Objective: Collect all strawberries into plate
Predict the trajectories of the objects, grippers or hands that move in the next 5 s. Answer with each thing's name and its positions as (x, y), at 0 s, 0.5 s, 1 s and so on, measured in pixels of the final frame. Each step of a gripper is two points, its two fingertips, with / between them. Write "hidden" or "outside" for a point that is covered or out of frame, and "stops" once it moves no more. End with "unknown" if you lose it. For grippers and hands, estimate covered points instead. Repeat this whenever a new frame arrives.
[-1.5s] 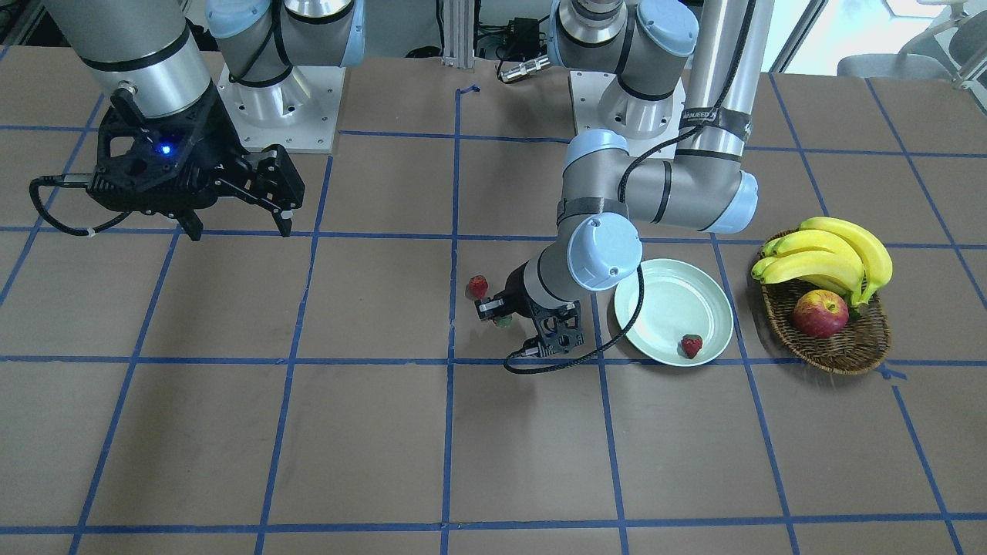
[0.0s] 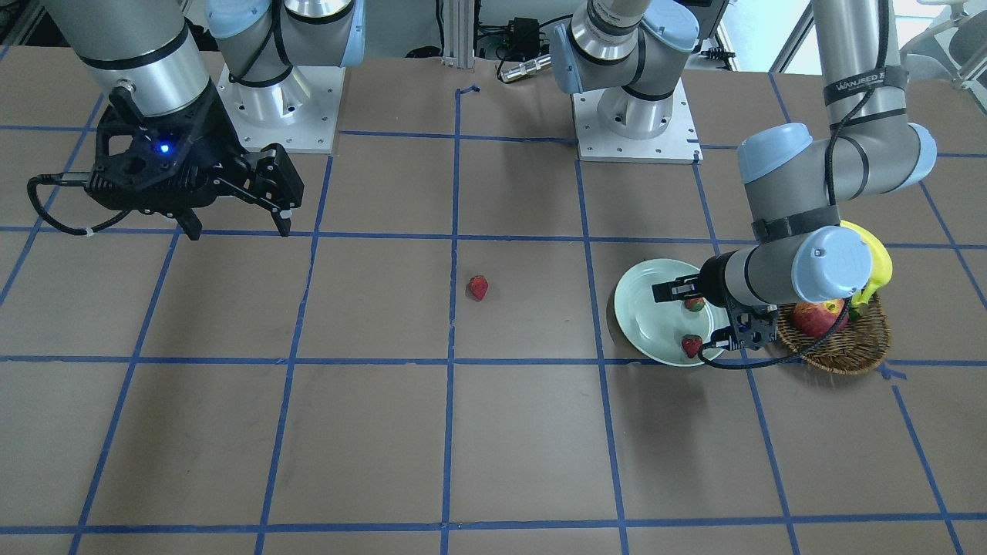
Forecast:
red strawberry: (478, 287) (478, 287) (478, 287) hidden hidden hidden (560, 315) (602, 327) (644, 340) (676, 350) (676, 350)
robot's left gripper: (693, 284)/(657, 292) (633, 288)/(584, 296) (528, 289)/(480, 296) (499, 285)/(456, 295) (482, 288)/(465, 292) (506, 304)/(488, 309) (622, 302)/(603, 306) (666, 292)/(647, 294) (703, 296)/(651, 301) (747, 271)/(684, 278) (766, 214)/(697, 220)
robot's right gripper: (284, 230)/(202, 234) (282, 231)/(200, 234) (274, 226)/(190, 228) stops

